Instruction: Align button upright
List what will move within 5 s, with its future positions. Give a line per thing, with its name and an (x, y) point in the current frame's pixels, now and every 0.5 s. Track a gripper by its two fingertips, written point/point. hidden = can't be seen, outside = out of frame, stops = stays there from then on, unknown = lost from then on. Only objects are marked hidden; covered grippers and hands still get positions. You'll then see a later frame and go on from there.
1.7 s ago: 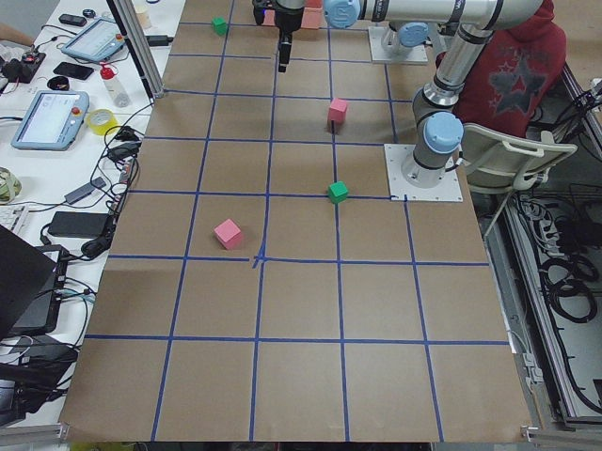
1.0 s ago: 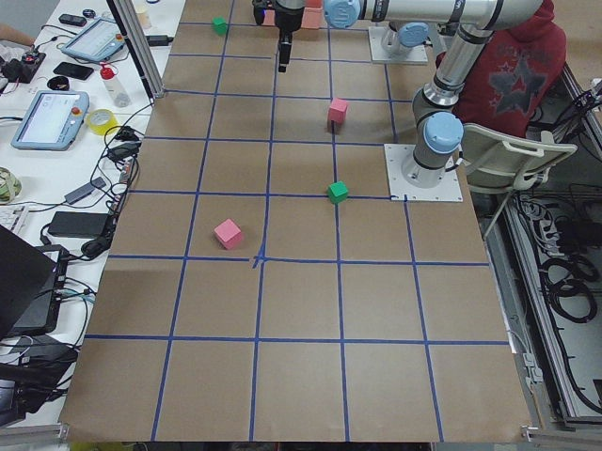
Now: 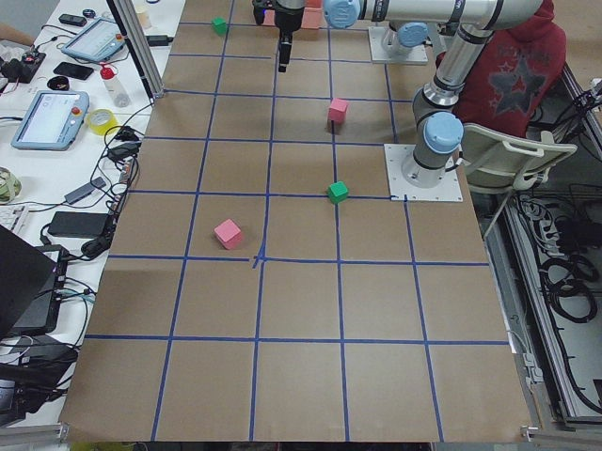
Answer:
robot's right gripper: outside outside outside outside outside outside (285, 5)/outside (286, 10)/outside (289, 9)/(292, 3) outside outside

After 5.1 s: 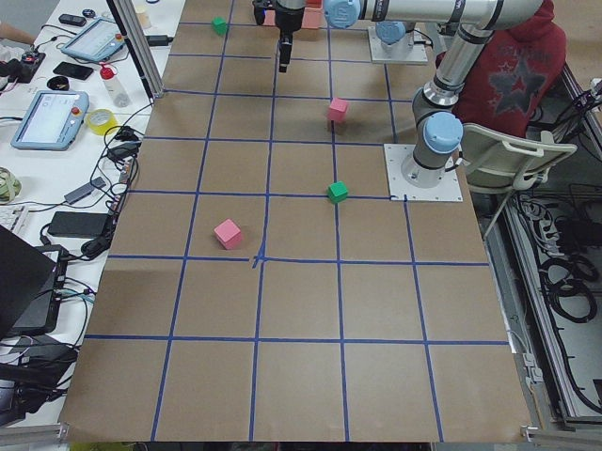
yellow-capped black push button: hidden hidden hidden (245, 59) (250, 75) (255, 87) (259, 93) stops
robot's right gripper: outside outside (253, 37)/(257, 31) (251, 66)/(255, 62) (255, 84)/(260, 81) (260, 92)/(265, 89) (263, 97)/(268, 94) (262, 99)/(267, 96) (259, 98)/(268, 92) (256, 94)/(267, 88) (254, 92)/(266, 85)

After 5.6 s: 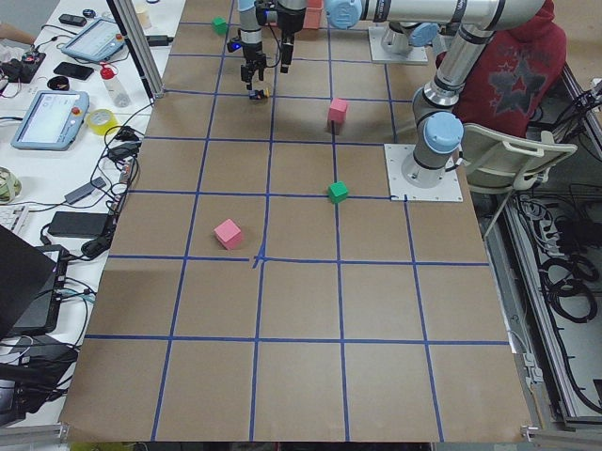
robot's left gripper: (284, 73)/(284, 55) (284, 73)/(285, 55) (286, 74)/(286, 56) (286, 75)/(286, 57) (281, 72)/(282, 53) (271, 76)/(272, 57) (261, 93)/(264, 74) (255, 94)/(257, 75) (258, 96)/(259, 78) (262, 99)/(261, 82) (263, 100)/(264, 85)
robot's right gripper: (250, 87)/(261, 78) (253, 62)/(260, 51) (267, 24)/(271, 10) (278, 3)/outside (280, 3)/outside (281, 4)/outside outside outside outside stops

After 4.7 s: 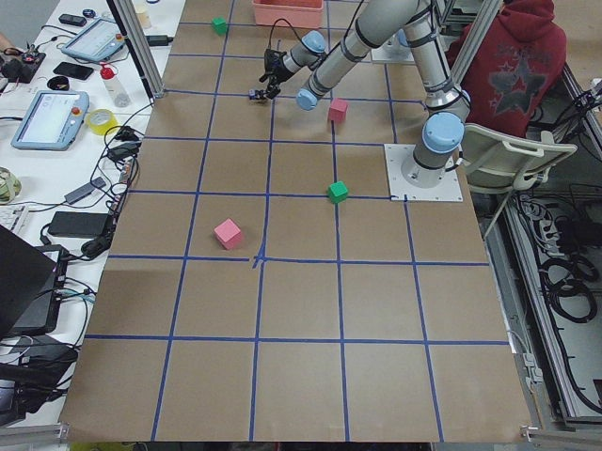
yellow-capped black push button: (259, 94) (259, 94) (258, 92) (257, 89) (261, 86) (271, 84) stops
robot's left gripper: (262, 99)/(261, 83) (264, 100)/(265, 86) (265, 98)/(265, 90) (262, 91)/(263, 85) (272, 88)/(271, 81) (278, 83)/(274, 76) (277, 83)/(272, 76) (277, 86)/(271, 80) (278, 84)/(272, 78) (279, 87)/(268, 75) (276, 80)/(265, 63)

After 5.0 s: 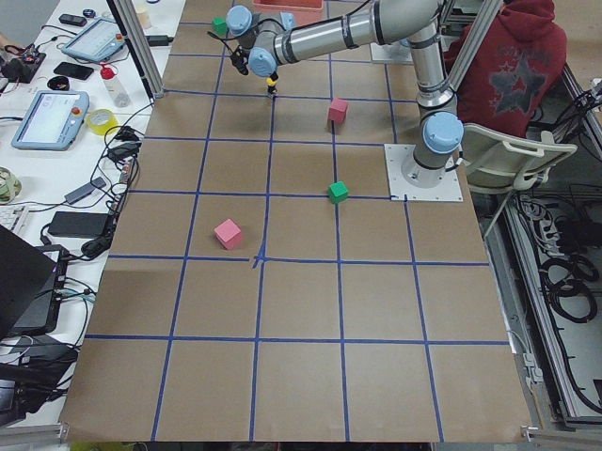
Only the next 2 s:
robot's left gripper: (276, 81)/(264, 64) (285, 74)/(283, 55) (289, 59)/(290, 40) (286, 54)/(288, 37) (281, 54)/(283, 37)

